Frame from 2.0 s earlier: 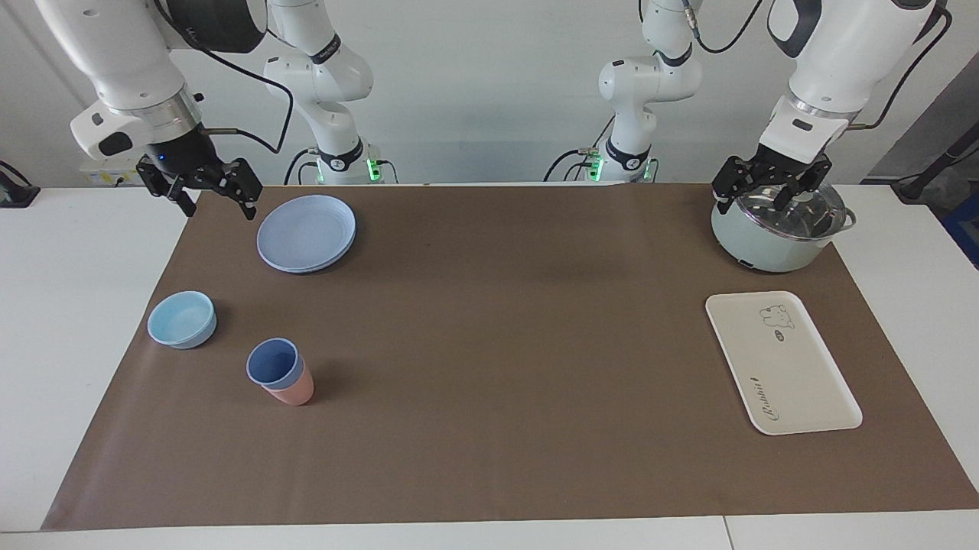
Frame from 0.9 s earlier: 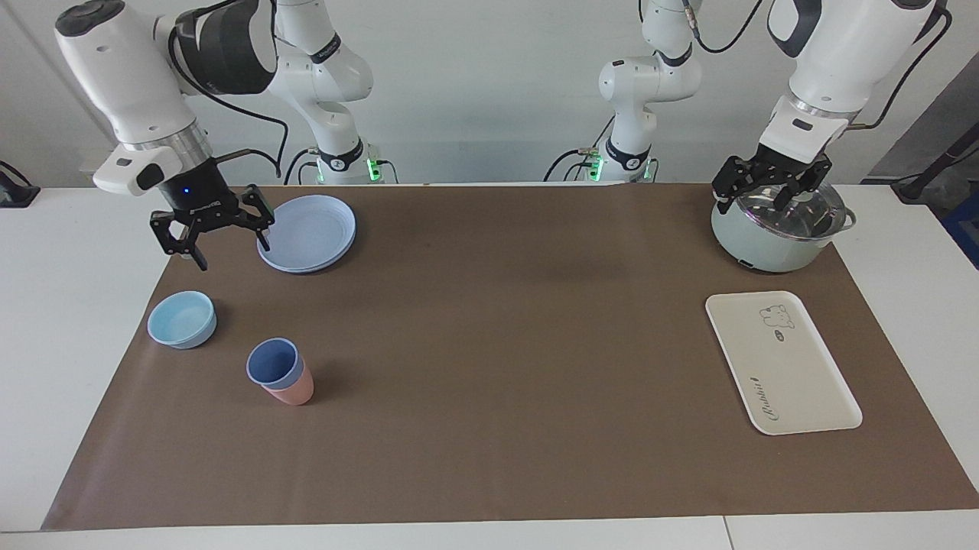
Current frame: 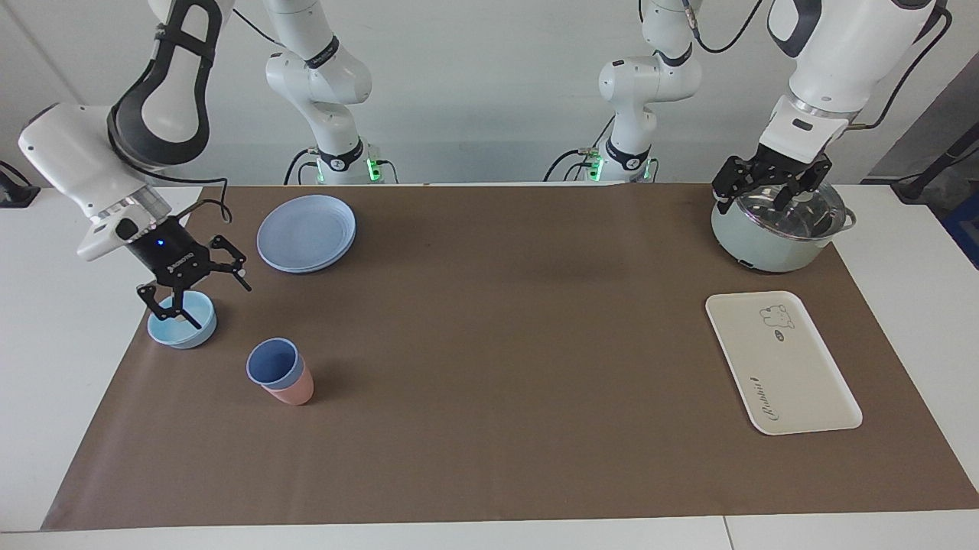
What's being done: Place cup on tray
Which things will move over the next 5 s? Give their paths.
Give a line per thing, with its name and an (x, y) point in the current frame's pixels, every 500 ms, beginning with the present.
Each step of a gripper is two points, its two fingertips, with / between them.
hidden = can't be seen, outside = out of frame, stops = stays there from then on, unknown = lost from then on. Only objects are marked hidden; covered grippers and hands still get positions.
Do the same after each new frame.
blue cup: (280, 370) (280, 370) (280, 370) (282, 368) (282, 368) (280, 370) (279, 370) (278, 373) (303, 346) (372, 297) (392, 284)
pink cup: (284, 377) (284, 377) (284, 377) (287, 376) (287, 376) (286, 377) (286, 378) (284, 381) (304, 354) (361, 308) (377, 296)
robot's left gripper: (725, 209)/(778, 206) (725, 209)/(778, 206) (725, 209)/(778, 206) (725, 209)/(777, 206) (721, 209)/(773, 206) (718, 209)/(771, 206) (715, 209)/(767, 207) (705, 208)/(756, 208) (658, 202)/(703, 211) (536, 235)/(572, 242) (452, 258)/(477, 263)
robot's right gripper: (217, 346)/(259, 309) (236, 368)/(274, 332) (254, 383)/(290, 347) (270, 386)/(305, 350) (265, 390)/(302, 353) (270, 395)/(307, 358) (273, 396)/(307, 362) (271, 401)/(304, 368) (292, 365)/(325, 330) (355, 326)/(379, 293) (379, 309)/(399, 277)

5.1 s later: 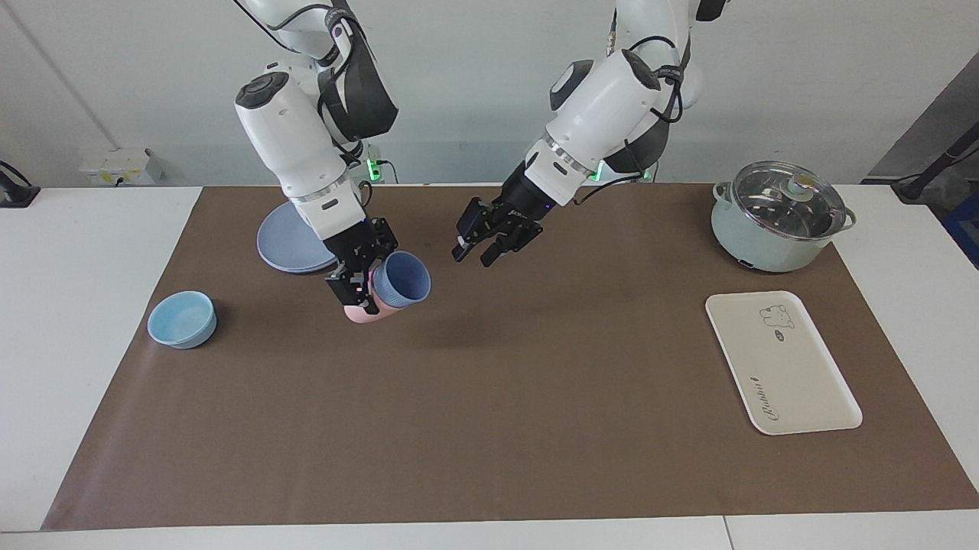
blue cup: (395, 283) (405, 280) (405, 278) (420, 275) (492, 287) (611, 312) (694, 314) (776, 316) (792, 324) (788, 330) (788, 332)
pink cup: (379, 295) (385, 290) (385, 290) (384, 288) (383, 288) (366, 299) (330, 334) (295, 369) (285, 375) stops
robot's left gripper: (446, 258)/(471, 264) (424, 262)/(447, 268) (424, 275)/(429, 276) (428, 271)/(431, 272) (498, 279)/(500, 279) (648, 308)/(651, 308) (785, 312)/(788, 312) (817, 309)/(820, 309) (811, 317)/(814, 316) (812, 324)/(817, 323) (808, 308)/(843, 308)
robot's right gripper: (381, 308)/(400, 277) (384, 307)/(402, 276) (383, 307)/(400, 276) (383, 305)/(400, 274) (383, 306)/(400, 275) (348, 320)/(374, 289) (296, 374)/(330, 340) (279, 393)/(313, 359) (271, 394)/(303, 362) (268, 392)/(302, 357) (260, 389)/(298, 352)

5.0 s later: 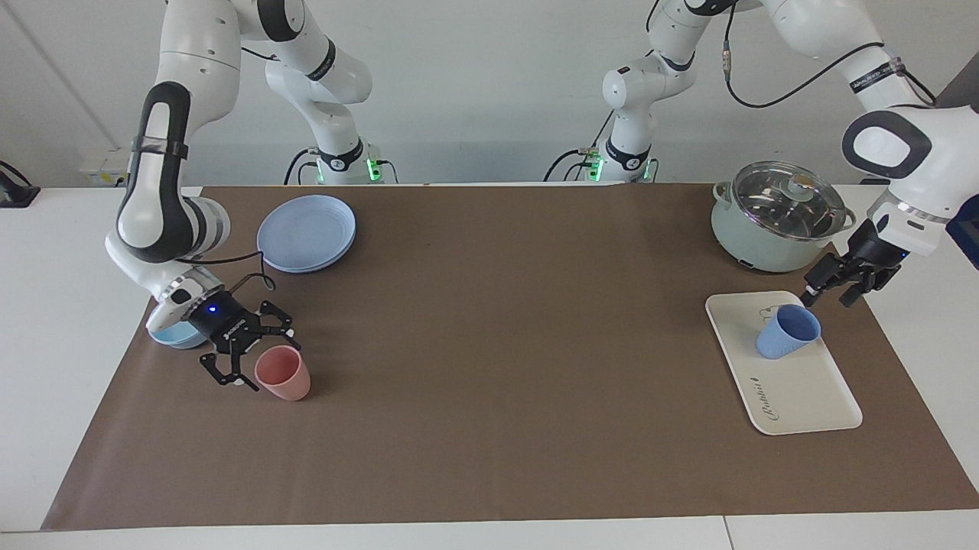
robot's left gripper: (808, 309)/(843, 308) (769, 264)/(813, 265) (752, 221)/(805, 220) (756, 215)/(810, 215) (760, 224)/(815, 223) (757, 225)/(811, 224) stops
robot's right gripper: (260, 389)/(299, 352) (247, 365)/(288, 326) (242, 323)/(291, 292) (255, 282)/(309, 269) (214, 232)/(273, 231) (178, 188)/(235, 194) (192, 190)/(249, 193) (192, 185)/(248, 188) stops

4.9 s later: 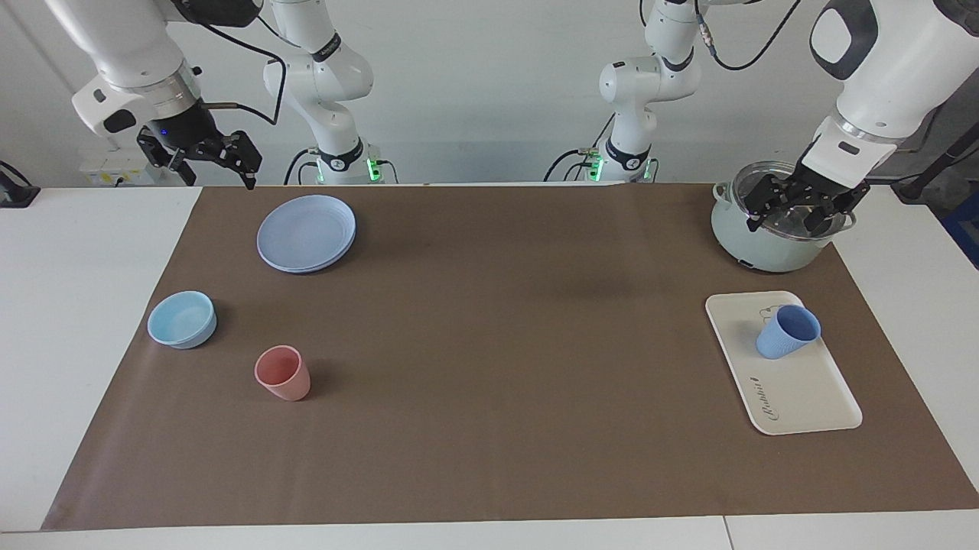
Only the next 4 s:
robot's left gripper: (753, 226)/(807, 225) (751, 225)/(805, 225) (747, 209)/(804, 211) stops
robot's right gripper: (194, 182)/(250, 185) (194, 182)/(250, 185) (192, 181)/(247, 185) (190, 182)/(246, 186) (189, 184)/(245, 188) (187, 186)/(244, 190) (186, 188)/(242, 192) (163, 189)/(219, 191) (170, 189)/(227, 193)

